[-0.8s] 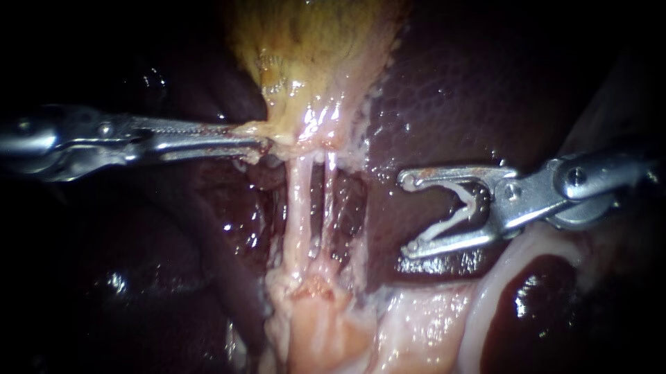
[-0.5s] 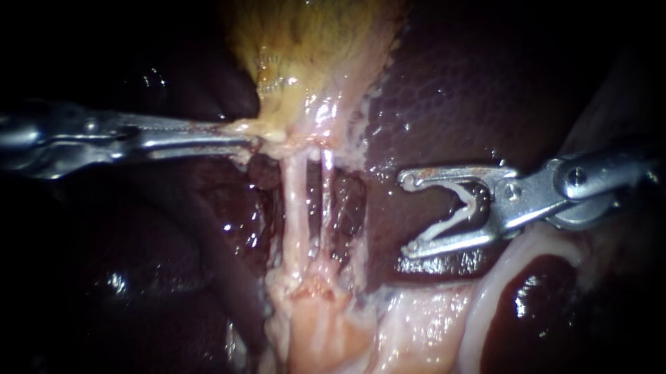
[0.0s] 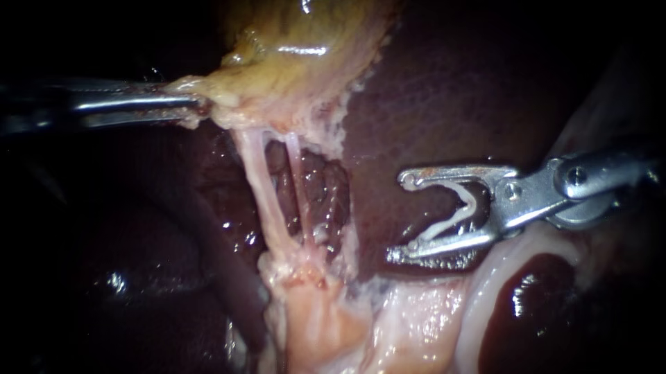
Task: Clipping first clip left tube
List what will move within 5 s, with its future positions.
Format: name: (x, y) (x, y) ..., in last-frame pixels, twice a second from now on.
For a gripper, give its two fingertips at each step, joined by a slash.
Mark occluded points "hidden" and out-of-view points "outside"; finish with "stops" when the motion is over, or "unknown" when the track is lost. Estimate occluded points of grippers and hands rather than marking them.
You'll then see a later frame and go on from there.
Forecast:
white surgical clip: (447, 211) (435, 220) (376, 247) (326, 266) (314, 250) (302, 235) (279, 252) (260, 278) (256, 302) (252, 313) (249, 310)
thick pale tube: (264, 193) (260, 191) (263, 193) (265, 194) (265, 194) (265, 194) (261, 201) (255, 211) (251, 222) (248, 228) (247, 228)
left gripper: (211, 100)/(206, 114) (205, 99)/(200, 113) (208, 101)/(203, 116) (210, 103)/(205, 118) (211, 105)/(206, 119) (211, 106)/(206, 121) (212, 108)/(207, 122) (213, 111)/(208, 125) (212, 114)/(207, 129) stops
right gripper: (401, 180)/(403, 251) (387, 189)/(390, 264) (333, 217)/(332, 291) (288, 236)/(284, 309) (276, 222)/(271, 291) (264, 208)/(259, 273) (239, 226)/(235, 292) (218, 251)/(216, 318) (213, 274)/(211, 343) (208, 285)/(205, 353) (205, 290)/(202, 338)

